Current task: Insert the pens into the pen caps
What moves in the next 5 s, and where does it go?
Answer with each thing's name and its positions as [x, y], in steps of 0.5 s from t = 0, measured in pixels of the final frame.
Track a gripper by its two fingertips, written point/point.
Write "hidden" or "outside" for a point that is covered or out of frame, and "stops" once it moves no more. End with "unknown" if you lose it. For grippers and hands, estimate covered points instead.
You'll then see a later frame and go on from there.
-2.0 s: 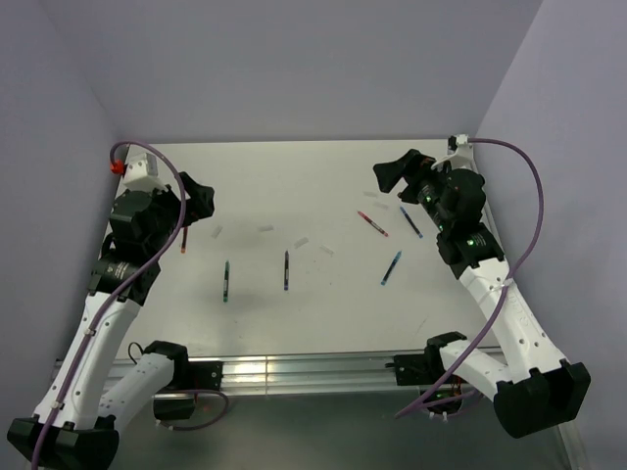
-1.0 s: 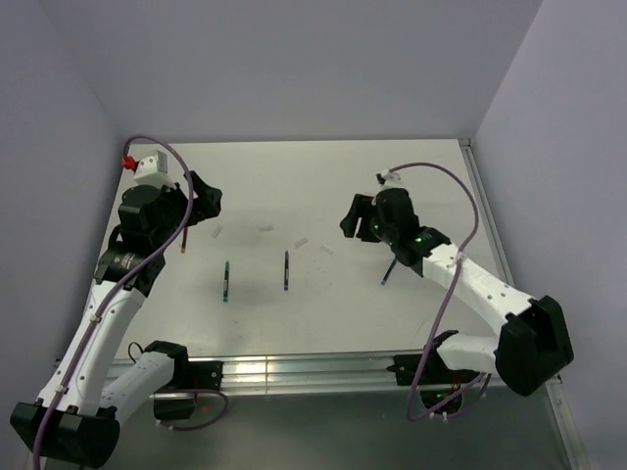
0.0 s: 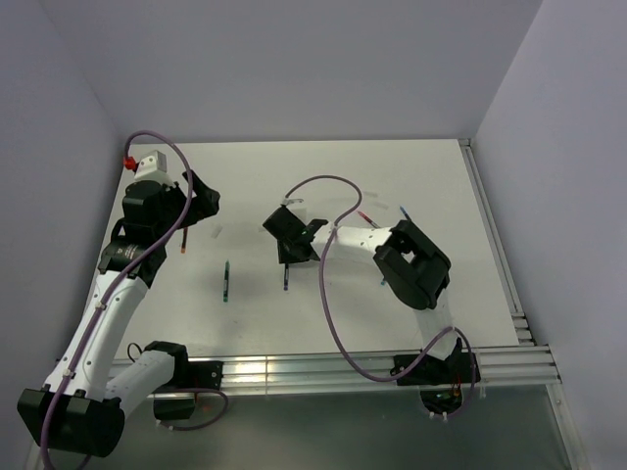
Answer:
purple pen: [286, 270] [288, 270] [290, 274] [274, 238] [270, 206] [264, 198] [257, 196] [251, 201] [250, 200] [240, 201] [226, 204]
robot's left gripper: [184, 205]/[216, 194] [184, 205]/[216, 194] [187, 205]/[218, 194] [220, 200]/[243, 195] [242, 198]/[255, 200] [256, 202]/[263, 201] [265, 201]/[266, 200] [267, 202]/[267, 202] [267, 205]/[268, 205] [247, 200]/[249, 200] [235, 206]/[238, 206]
robot's right gripper: [285, 257]/[294, 256] [285, 258]/[291, 257] [287, 259]/[289, 259] [271, 219]/[273, 219] [269, 187]/[270, 188] [261, 175]/[262, 176] [253, 177]/[254, 177] [250, 179]/[251, 179] [252, 181]/[253, 181] [291, 177]/[317, 180] [322, 226]/[345, 224]

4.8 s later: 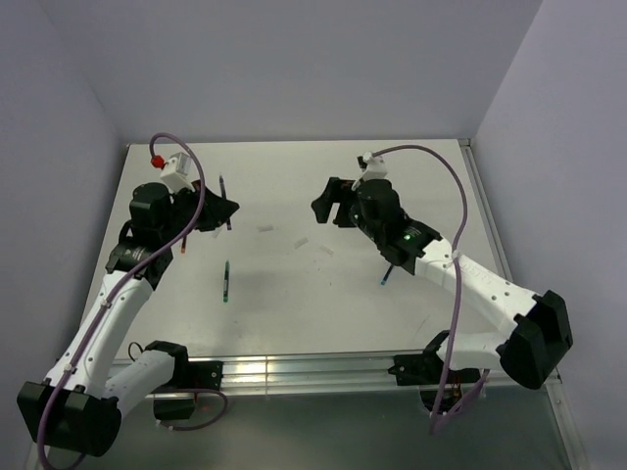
purple pen: [225, 203] [228, 207] [226, 208] [226, 208] [226, 208] [226, 208] [243, 213] [265, 221] [292, 229] [308, 228] [308, 224]
clear pen cap: [326, 250] [326, 250] [326, 250] [326, 250] [326, 250] [327, 250] [328, 229] [330, 201] [327, 180] [318, 179] [315, 180]
robot's left gripper: [234, 205]/[237, 204] [236, 210]/[238, 209] [234, 212]/[237, 211] [235, 212]/[237, 211] [234, 212]/[237, 211] [234, 212]/[237, 211] [238, 212]/[240, 211] [265, 221]/[266, 221] [305, 237]/[307, 238] [317, 233]/[319, 234] [317, 228]/[319, 229]
robot's right gripper: [314, 202]/[341, 203] [324, 245]/[339, 241] [322, 243]/[331, 240] [323, 247]/[331, 244] [321, 248]/[329, 245] [322, 248]/[327, 246] [323, 247]/[326, 246] [319, 210]/[322, 210] [327, 166]/[329, 167] [319, 170]/[321, 171] [316, 170]/[317, 171]

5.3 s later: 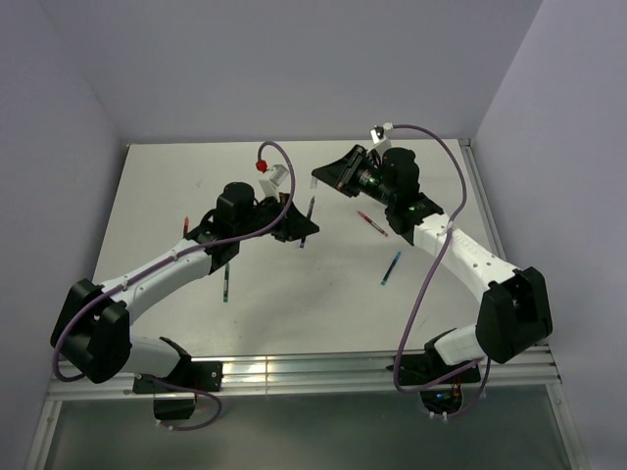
purple pen: [308, 221] [306, 220] [305, 219] [304, 218] [302, 216] [300, 215] [296, 215] [291, 218] [288, 223] [285, 227] [283, 230]
clear pen cap: [313, 181] [312, 183] [312, 184] [309, 186] [306, 187] [302, 188] [298, 189] [293, 191] [288, 196] [285, 200] [283, 203]
robot's left gripper: [316, 227]/[318, 227] [315, 225]/[317, 226] [314, 225]/[316, 225] [313, 224]/[315, 224] [311, 222]/[313, 223] [308, 221]/[311, 221] [305, 219]/[307, 220] [300, 219]/[302, 219] [297, 225]/[299, 225] [295, 228]/[297, 228] [292, 230]/[294, 231]
robot's right gripper: [313, 172]/[315, 173] [312, 173]/[314, 175] [311, 174]/[313, 175] [309, 176]/[311, 177] [305, 178]/[308, 179] [303, 180]/[305, 181] [297, 180]/[300, 181] [292, 181]/[294, 181] [285, 188]/[287, 188] [283, 192]/[285, 191] [281, 195]/[284, 195]

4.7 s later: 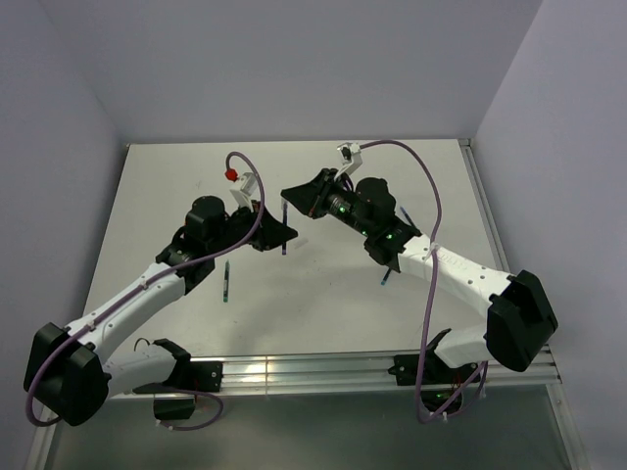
purple pen: [284, 228] [282, 231] [281, 233] [280, 236] [284, 237] [313, 211] [327, 200] [331, 204] stops
clear pen cap: [284, 202] [282, 205] [282, 206] [281, 210] hidden [325, 182] [327, 183] [329, 187] stops
robot's left gripper: [293, 229]/[295, 230] [291, 232]/[293, 232] [289, 232]/[291, 233] [288, 236]/[290, 236] [270, 210]/[283, 213] [252, 212]/[267, 215] [248, 216]/[264, 219] stops
robot's right gripper: [282, 194]/[284, 193] [281, 197]/[283, 197] [279, 199]/[281, 199] [279, 202]/[281, 202] [276, 199]/[278, 199] [312, 151]/[314, 151] [325, 179]/[328, 180] [328, 185]/[330, 186] [327, 185]/[335, 185] [341, 178]/[349, 178] [361, 211]/[371, 209]

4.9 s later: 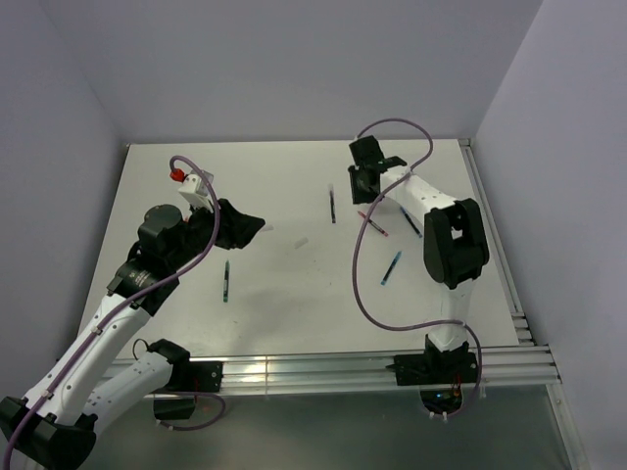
red pen: [372, 223] [372, 223] [372, 223] [372, 224] [369, 226] [350, 217] [304, 208] [275, 207] [269, 207] [263, 212] [253, 214]
robot's left gripper: [247, 216]/[263, 220] [247, 217]/[263, 220] [248, 217]/[264, 221] [249, 218]/[265, 221] [251, 219]/[267, 222] [262, 217]/[276, 219] [274, 213]/[285, 214] [275, 211]/[285, 213] [275, 211]/[283, 213] [277, 212]/[278, 212] [262, 218]/[264, 218]
robot's right gripper: [359, 202]/[368, 201] [363, 208]/[372, 207] [362, 213]/[369, 211] [361, 218]/[369, 217] [364, 219]/[365, 219] [357, 221]/[357, 221] [297, 188]/[297, 188] [276, 194]/[276, 194] [267, 192]/[267, 192] [265, 193]/[265, 193] [285, 196]/[290, 197]

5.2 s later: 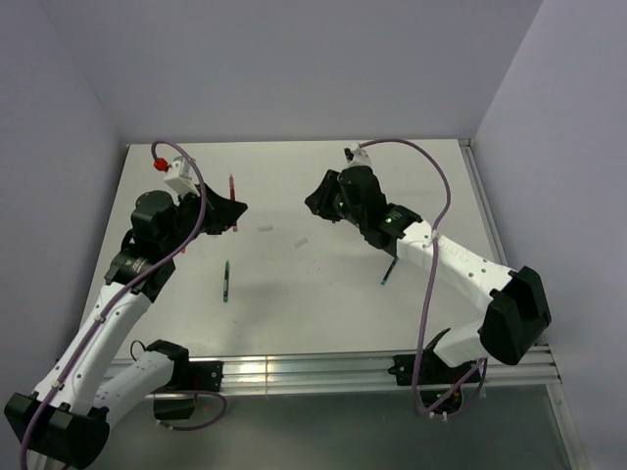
robot's right gripper: [308, 199]/[314, 200] [322, 208]/[327, 208] [302, 237]/[302, 237] [304, 242]/[304, 242] [307, 243]/[307, 243] [305, 236]/[305, 236] [301, 230]/[301, 230] [305, 225]/[308, 224] [293, 230]/[297, 230] stops

